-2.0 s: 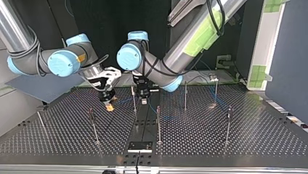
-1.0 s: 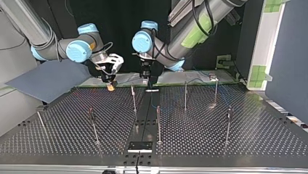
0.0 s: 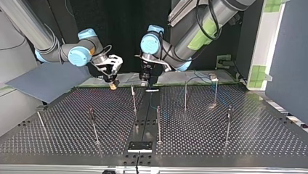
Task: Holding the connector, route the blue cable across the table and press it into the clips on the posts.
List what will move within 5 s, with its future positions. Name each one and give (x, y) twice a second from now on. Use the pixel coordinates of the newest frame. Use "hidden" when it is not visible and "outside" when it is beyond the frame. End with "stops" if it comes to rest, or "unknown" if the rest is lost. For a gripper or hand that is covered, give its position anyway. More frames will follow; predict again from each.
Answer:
robot's left gripper: (143, 85) (144, 89) (147, 98) (146, 100) (144, 94) (140, 88) (125, 78) (124, 84) (119, 87) (121, 90) (122, 89)
robot's right gripper: (115, 84) (112, 86) (108, 92) (105, 94) (105, 94) (105, 94) (103, 94) stops

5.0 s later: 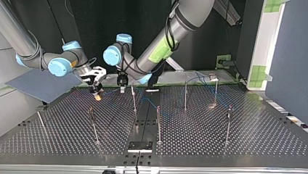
blue cable with connector: (176, 94) (176, 94) (176, 94) (176, 95) (175, 95) (174, 96) (172, 97) (171, 97) (170, 98) stops
robot's left gripper: (122, 89) (121, 89) (120, 91) (120, 91) (123, 93) (122, 95) (115, 99) (111, 102) (111, 102) (108, 109) (109, 116)
robot's right gripper: (101, 95) (101, 95) (101, 95) (102, 97) (102, 97) (100, 99) (90, 109) (78, 115) (75, 115) (75, 113) (71, 114)

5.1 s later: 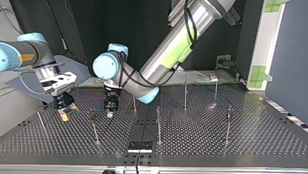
robot's left gripper: (110, 116) (117, 124) (113, 118) (112, 111) (105, 106) (108, 108) (113, 106) (124, 98) (130, 85) (137, 70) (154, 64)

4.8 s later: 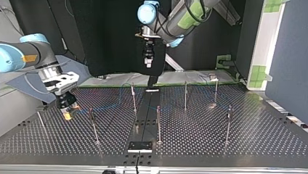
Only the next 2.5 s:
robot's left gripper: (148, 65) (163, 64) (170, 63) stops

